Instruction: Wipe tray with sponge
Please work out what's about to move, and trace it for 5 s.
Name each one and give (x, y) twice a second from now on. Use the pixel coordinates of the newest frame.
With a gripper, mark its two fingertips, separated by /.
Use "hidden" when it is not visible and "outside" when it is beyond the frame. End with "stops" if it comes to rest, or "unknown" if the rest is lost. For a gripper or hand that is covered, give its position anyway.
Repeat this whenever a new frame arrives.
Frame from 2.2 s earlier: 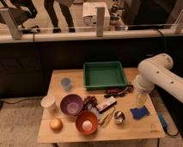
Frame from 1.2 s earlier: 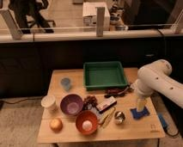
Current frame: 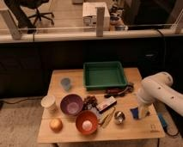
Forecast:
robot's right gripper: (142, 116)/(134, 96) (142, 117)/(134, 97) (141, 115)/(134, 98) (141, 116)/(133, 99) (140, 116)/(132, 99) (139, 117)/(131, 100) (139, 117)/(131, 100) (139, 117)/(131, 101) (138, 117)/(131, 102) (137, 117)/(130, 103) (139, 118)/(130, 101)

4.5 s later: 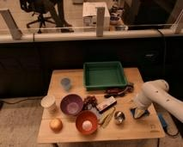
blue sponge: (140, 113) (140, 113) (140, 113) (139, 112) (139, 112) (139, 112) (139, 112) (138, 113) (137, 114) (135, 115) (134, 116)
robot's right gripper: (137, 117)/(130, 103) (139, 118)/(130, 101) (145, 119)/(135, 101) (143, 118)/(136, 106) (140, 113)/(139, 110) (141, 114)/(138, 110) (141, 113)/(138, 109) (140, 113)/(138, 109) (138, 114)/(136, 110) (138, 116)/(134, 112) (137, 117)/(134, 112)

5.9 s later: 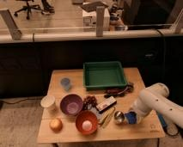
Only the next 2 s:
blue sponge: (132, 118) (132, 118) (132, 111) (127, 102) (121, 96)
robot's right gripper: (136, 118)/(132, 114) (135, 118)/(133, 115) (134, 109)/(133, 108) (129, 100)/(128, 99) (123, 94)/(122, 93)

